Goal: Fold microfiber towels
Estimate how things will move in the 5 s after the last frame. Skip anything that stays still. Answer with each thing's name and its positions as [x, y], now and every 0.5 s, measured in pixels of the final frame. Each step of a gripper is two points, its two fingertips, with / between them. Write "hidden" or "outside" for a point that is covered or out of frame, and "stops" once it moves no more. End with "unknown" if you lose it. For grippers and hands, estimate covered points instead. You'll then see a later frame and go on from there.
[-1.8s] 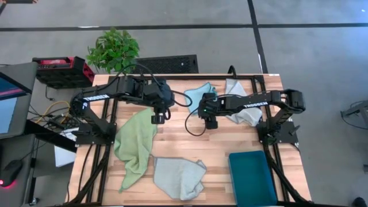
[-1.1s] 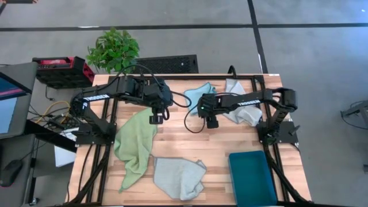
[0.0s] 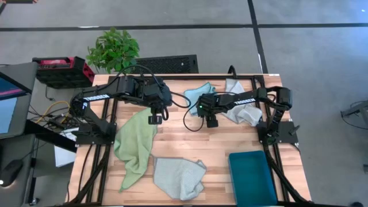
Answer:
light blue microfiber towel: [201, 98] [200, 96] [200, 96] [201, 103] [206, 121] [217, 144] [227, 156] [237, 165] [244, 172] [249, 177] [252, 176]
robot's left gripper: [166, 102]/[166, 107] [166, 102]/[166, 107] [165, 102]/[166, 107] [165, 102]/[166, 107] [165, 102]/[166, 107] [165, 104]/[166, 109] [166, 109]/[167, 113] stops
robot's right gripper: [207, 114]/[206, 106] [207, 109]/[207, 102] [208, 108]/[208, 107] [208, 113]/[208, 113] [214, 127]/[214, 127] [225, 148]/[225, 148] [237, 160]/[237, 159] [251, 172]/[250, 171] [259, 183]/[259, 183] [265, 186]/[265, 186] [268, 186]/[267, 185]

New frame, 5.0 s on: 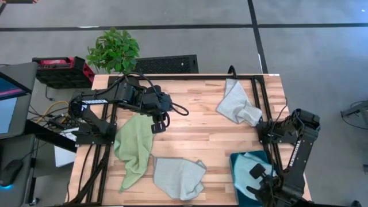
robot's right gripper: [268, 186]/[267, 185] [266, 186]/[265, 184] [263, 186]/[260, 181] [255, 172]/[254, 167] [240, 148]/[242, 143] [239, 126]/[242, 122] [239, 115]/[242, 111] [234, 114]/[236, 110] stops

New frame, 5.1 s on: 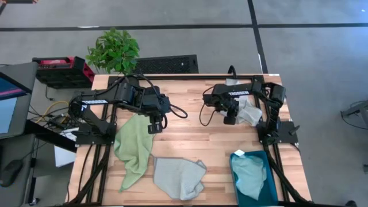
light gray microfiber towel: [238, 105] [238, 105] [239, 105] [239, 105] [239, 105] [238, 103] [236, 102] [232, 101] stops
robot's left gripper: [164, 111]/[165, 116] [164, 111]/[165, 116] [164, 111]/[165, 116] [164, 111]/[165, 116] [164, 111]/[164, 116] [161, 111]/[162, 115] [182, 123]/[182, 127] [200, 120]/[200, 125] [215, 107]/[216, 111] [223, 103]/[224, 107] [222, 102]/[224, 106]
robot's right gripper: [237, 115]/[238, 111] [241, 118]/[241, 114] [238, 118]/[238, 114] [239, 117]/[239, 116] [238, 110]/[238, 110] [227, 101]/[227, 101] [232, 96]/[232, 96] [233, 97]/[233, 97] stops

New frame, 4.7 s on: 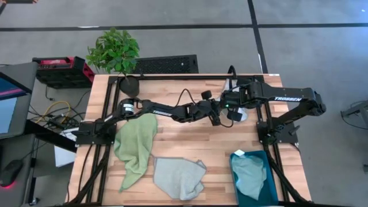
light gray microfiber towel: [232, 101] [232, 101] [232, 101] [232, 101] [228, 100] [224, 99] [214, 98] [202, 97] [202, 100] [202, 104] [201, 107]
robot's left gripper: [223, 102]/[224, 106] [222, 101]/[224, 105] [219, 102]/[220, 106] [214, 105]/[214, 106] [213, 103]/[213, 103] [202, 91]/[202, 91] [189, 78]/[189, 78] [180, 77]/[180, 77] [180, 87]/[180, 87] stops
robot's right gripper: [233, 99]/[233, 99] [234, 99]/[234, 99] [234, 99]/[234, 99] [234, 99]/[234, 99] [234, 99]/[234, 99] [235, 98]/[236, 98] [235, 84]/[235, 84] [226, 85]/[226, 85] [216, 102]/[216, 102] [210, 104]/[210, 103] [203, 105]/[203, 100]

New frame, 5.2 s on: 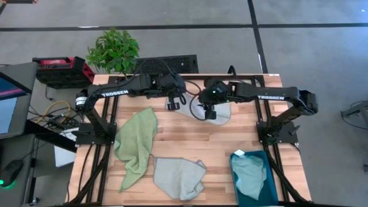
light gray microfiber towel: [201, 108] [201, 108] [201, 108] [202, 110] [203, 111] [204, 111] [202, 111] [200, 112] [198, 112] [195, 110] [188, 106]
robot's left gripper: [180, 89]/[180, 89] [180, 92]/[180, 92] [179, 89]/[179, 89] [179, 93]/[179, 93] [179, 94]/[179, 94] [179, 92]/[179, 92] [179, 90]/[179, 90] [182, 87]/[182, 87] [185, 84]/[185, 84] [182, 78]/[182, 78] [182, 73]/[182, 73]
robot's right gripper: [198, 105]/[198, 99] [193, 105]/[192, 97] [193, 110]/[191, 103] [192, 105]/[191, 99] [188, 107]/[186, 101] [188, 109]/[186, 103] [192, 113]/[189, 108] [195, 116]/[192, 110] [196, 116]/[193, 111] stops

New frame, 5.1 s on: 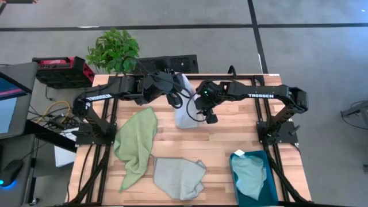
light gray microfiber towel: [187, 105] [187, 105] [188, 100] [190, 91] [194, 81] [195, 91] [191, 104] [190, 108] [189, 111] stops
robot's left gripper: [182, 73]/[182, 73] [178, 72]/[178, 72] [168, 74]/[168, 74] [165, 69]/[165, 69] [172, 55]/[172, 55] [169, 83]/[169, 83] [173, 98]/[173, 98] [176, 114]/[176, 114] [173, 123]/[173, 123] [171, 124]/[171, 124] [168, 113]/[168, 113]
robot's right gripper: [197, 114]/[195, 109] [198, 109]/[198, 109] [213, 88]/[213, 88] [218, 78]/[218, 78] [222, 61]/[222, 61] [223, 92]/[223, 92] [222, 102]/[223, 102] [223, 111]/[223, 111] [223, 114]/[223, 114] [221, 113]/[221, 113] [214, 105]/[214, 104]

